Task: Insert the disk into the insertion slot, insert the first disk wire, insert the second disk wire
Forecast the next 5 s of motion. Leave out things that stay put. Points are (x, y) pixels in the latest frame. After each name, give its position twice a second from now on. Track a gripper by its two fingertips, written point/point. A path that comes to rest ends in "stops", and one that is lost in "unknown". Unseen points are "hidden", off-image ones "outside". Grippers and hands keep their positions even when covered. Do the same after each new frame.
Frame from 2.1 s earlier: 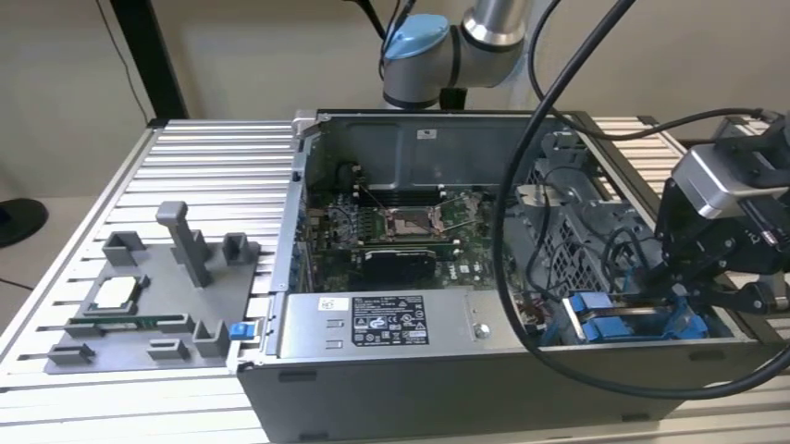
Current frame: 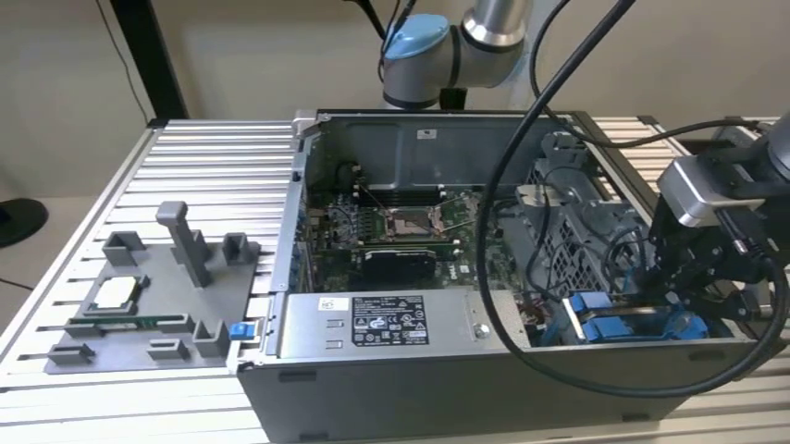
gripper: (638, 248)/(681, 329) (640, 245)/(684, 326) (645, 237)/(691, 318) (657, 221)/(706, 303) (674, 216)/(724, 298) (690, 215)/(743, 297) (687, 217)/(744, 299) (679, 221)/(742, 301) (673, 224)/(739, 303) (689, 262)/(689, 262) (693, 253)/(693, 253)

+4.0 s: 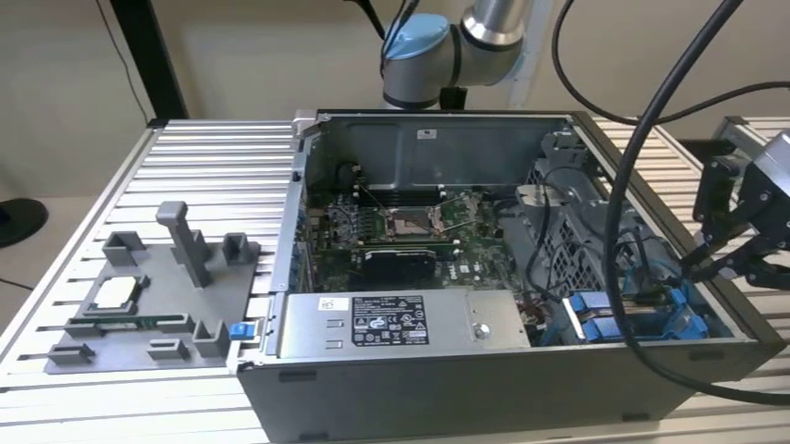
gripper: (673, 224)/(739, 303) (689, 262)/(689, 262) (693, 253)/(693, 253) (685, 247)/(685, 247) (670, 245)/(670, 245) (650, 246)/(650, 246) (641, 250)/(641, 250) (641, 255)/(641, 255) (640, 259)/(640, 259) (639, 265)/(639, 265) (639, 270)/(639, 270)

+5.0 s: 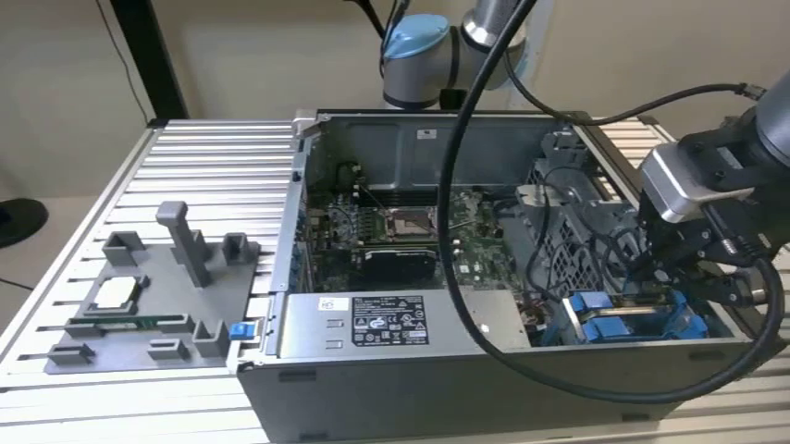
gripper: (639, 270)/(639, 270) (644, 280)/(644, 280) (640, 284)/(640, 284) (640, 285)/(640, 285) (641, 286)/(641, 286) (641, 286)/(641, 286) (639, 288)/(639, 288) (635, 292)/(635, 292) (622, 243)/(663, 328) (633, 226)/(677, 313) (644, 209)/(692, 297)

